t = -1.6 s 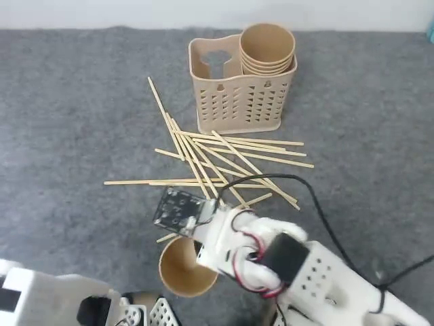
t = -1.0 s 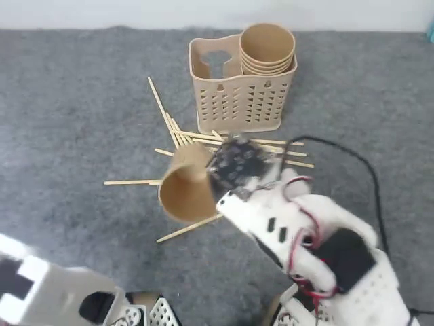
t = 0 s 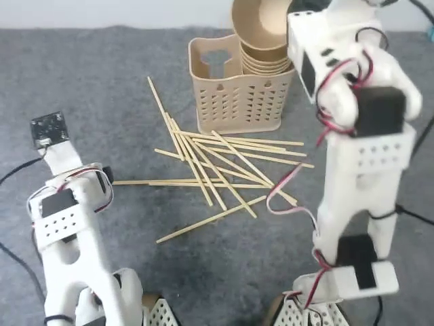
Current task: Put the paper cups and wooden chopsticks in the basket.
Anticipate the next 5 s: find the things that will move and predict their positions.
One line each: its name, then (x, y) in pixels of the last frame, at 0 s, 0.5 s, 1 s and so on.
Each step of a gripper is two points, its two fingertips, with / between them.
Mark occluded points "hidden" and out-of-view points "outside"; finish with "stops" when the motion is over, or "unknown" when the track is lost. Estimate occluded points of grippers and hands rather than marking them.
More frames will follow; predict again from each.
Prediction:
brown paper cup: (264, 20) (265, 28) (266, 35) (267, 35) (267, 35) (267, 35) (267, 32) (267, 40) (268, 46) stops
left gripper: (92, 180)/(103, 177) (93, 181)/(104, 177) (94, 181)/(106, 178) (94, 181)/(106, 178) (106, 182)/(118, 180) (108, 182)/(120, 181) (108, 182)/(121, 181) (108, 182)/(121, 181) (112, 181)/(126, 180) (130, 174)/(146, 172) (156, 162)/(175, 160)
right gripper: (288, 17)/(294, 14) (285, 30)/(293, 27) (283, 42)/(293, 39) (302, 44)/(315, 26) (288, 105)/(302, 101) (266, 104)/(276, 101) (264, 72)/(273, 71) (269, 57)/(277, 56) (279, 105)/(287, 103) (281, 144)/(289, 142) (276, 158)/(284, 156)

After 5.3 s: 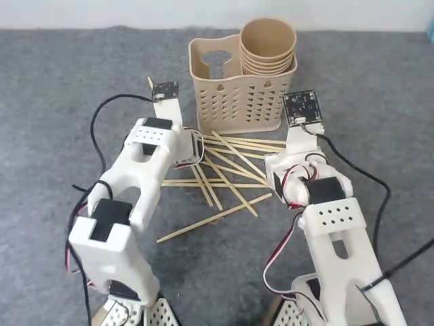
wooden chopstick: (166, 119) (129, 143) (64, 216) stops
wooden chopstick: (190, 160) (179, 165) (171, 170) (169, 132) (167, 94) (182, 44) (204, 24) (214, 29) (222, 45) (232, 62) (232, 62)
wooden chopstick: (197, 164) (178, 161) (172, 170) (170, 132) (168, 94) (183, 44) (205, 24) (213, 29) (209, 44) (201, 62) (214, 73)
left gripper: (172, 155)/(193, 152) (174, 156)/(180, 156) (169, 156)/(174, 156) (167, 129)/(172, 129) (165, 102)/(170, 102) (180, 49)/(185, 49) (203, 17)/(208, 17) (211, 18)/(218, 17) (205, 23)/(223, 21) (147, 28)/(177, 22) (90, 66)/(122, 59)
right gripper: (273, 166)/(281, 164) (273, 166)/(281, 164) (273, 166)/(281, 164) (273, 166)/(281, 164) (273, 166)/(281, 164) (273, 166)/(281, 164) (273, 166)/(281, 164) (273, 166)/(281, 164) (273, 166)/(281, 164) (273, 168)/(281, 166) (261, 181)/(268, 177)

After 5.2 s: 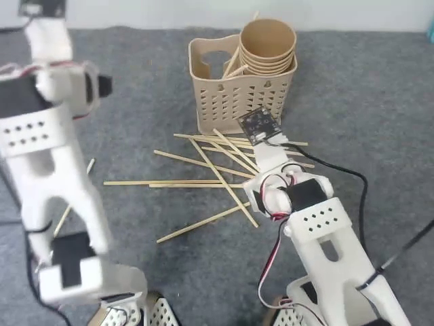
wooden chopstick: (64, 216) (64, 216) (65, 216) (67, 213) (75, 221) (85, 194) hidden hidden hidden hidden (91, 102)
wooden chopstick: (224, 183) (224, 183) (224, 183) (222, 181) (222, 181) (222, 181) (222, 181) (222, 181) (219, 185) (210, 177) (199, 144)
wooden chopstick: (210, 185) (210, 185) (209, 185) (208, 184) (208, 184) (208, 184) (208, 184) (207, 185) (203, 187) (199, 190) (199, 190)
left gripper: (76, 92)/(108, 86) (70, 153)/(98, 150) (64, 203)/(90, 202) (62, 204)/(87, 205) (75, 211)/(81, 213) (85, 183)/(91, 185) (94, 159)/(99, 159) (98, 143)/(103, 143) (98, 143)/(103, 143) (95, 133)/(100, 133) (89, 106)/(94, 105)
right gripper: (252, 188)/(260, 184) (243, 191)/(251, 187) (236, 193)/(243, 188) (235, 192)/(243, 186) (235, 192)/(243, 186) (233, 193)/(244, 185) (222, 190)/(237, 179) (215, 188)/(231, 176) (213, 188)/(224, 181) (212, 183)/(217, 179) (213, 164)/(218, 160)

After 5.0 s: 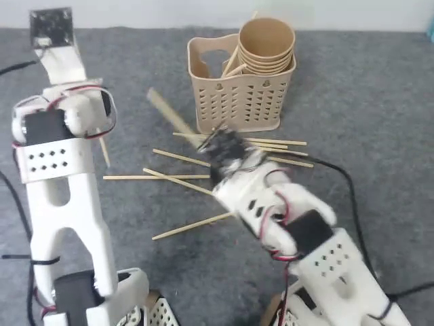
wooden chopstick: (91, 102) (77, 60) (66, 27) (75, 20) (125, 9) (196, 14) (219, 39) (228, 47) stops
wooden chopstick: (224, 77) (224, 77) (224, 77) (225, 77) (228, 77) (229, 77) (231, 77) stops
wooden chopstick: (199, 144) (221, 80) (238, 28) (231, 35) (229, 46) stops
left gripper: (89, 106)/(94, 105) (79, 67)/(83, 65) (70, 37)/(75, 34) (77, 29)/(82, 26) (123, 11)/(129, 9) (191, 5)/(197, 4) (207, 22)/(238, 19) (171, 44)/(207, 37) (132, 102)/(166, 97) (139, 166)/(166, 165) (141, 176)/(165, 175)
right gripper: (213, 164)/(218, 160) (226, 84)/(233, 83) (234, 18)/(243, 20) (231, 13)/(244, 14) (251, 44)/(264, 42) (271, 100)/(276, 98) (263, 118)/(268, 116) (248, 133)/(252, 131) (239, 158)/(247, 153) (233, 170)/(248, 162) (232, 171)/(244, 164)

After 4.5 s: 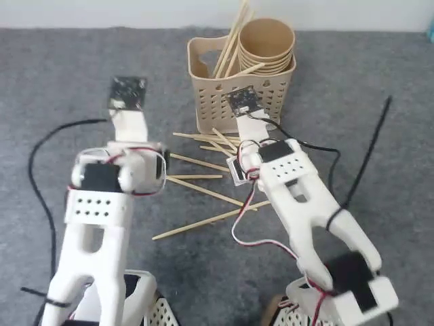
wooden chopstick: (210, 165) (214, 163) (218, 161) (220, 157) (216, 144) (211, 132) (211, 141) (210, 142) (210, 146) stops
wooden chopstick: (251, 170) (247, 173) (242, 175) (239, 177) hidden hidden hidden hidden hidden hidden hidden
wooden chopstick: (212, 219) (212, 220) (212, 220) (212, 224) (212, 244) (212, 264) stops
left gripper: (139, 166)/(166, 165) (141, 176)/(165, 175) (142, 186)/(165, 185) (145, 193)/(165, 193) (150, 191)/(171, 191) (156, 189)/(176, 189) (158, 185)/(179, 181) (158, 181)/(180, 175) (142, 178)/(162, 168) (143, 183)/(162, 171) (150, 184)/(161, 177)
right gripper: (233, 170)/(248, 162) (232, 171)/(244, 164) (231, 172)/(239, 166) (230, 173)/(236, 169) (230, 173)/(236, 170) (230, 174)/(235, 170) (229, 178)/(235, 175) stops

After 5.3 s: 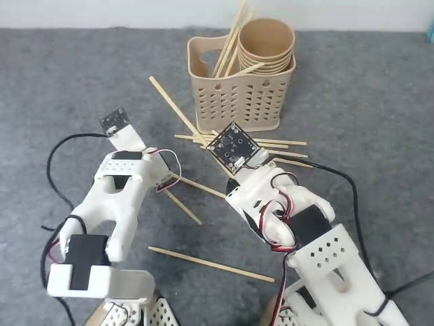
wooden chopstick: (208, 149) (218, 122) (229, 78) (241, 7) (232, 27) (229, 43) stops
wooden chopstick: hidden hidden (241, 122) (250, 26) (236, 38) (232, 50) stops
wooden chopstick: (158, 184) (155, 190) (120, 162) (119, 160) (115, 160) (109, 146) (122, 98) (172, 38) (200, 20) (214, 30) (226, 46)
left gripper: (154, 183)/(159, 181) (150, 181)/(155, 179) (117, 162)/(122, 159) (117, 162)/(122, 159) (113, 161)/(118, 158) (108, 148)/(113, 146) (120, 97)/(126, 95) (168, 31)/(173, 29) (195, 9)/(201, 7) (194, 12)/(208, 9) (180, 20)/(209, 14)
right gripper: (230, 181)/(235, 178) (222, 161)/(229, 158) (222, 94)/(230, 93) (237, 0)/(245, 0) (226, 4)/(238, 4) (246, 40)/(258, 38) (267, 111)/(273, 108) (256, 143)/(262, 140) (252, 144)/(257, 141) (252, 148)/(259, 145) (252, 155)/(261, 151)

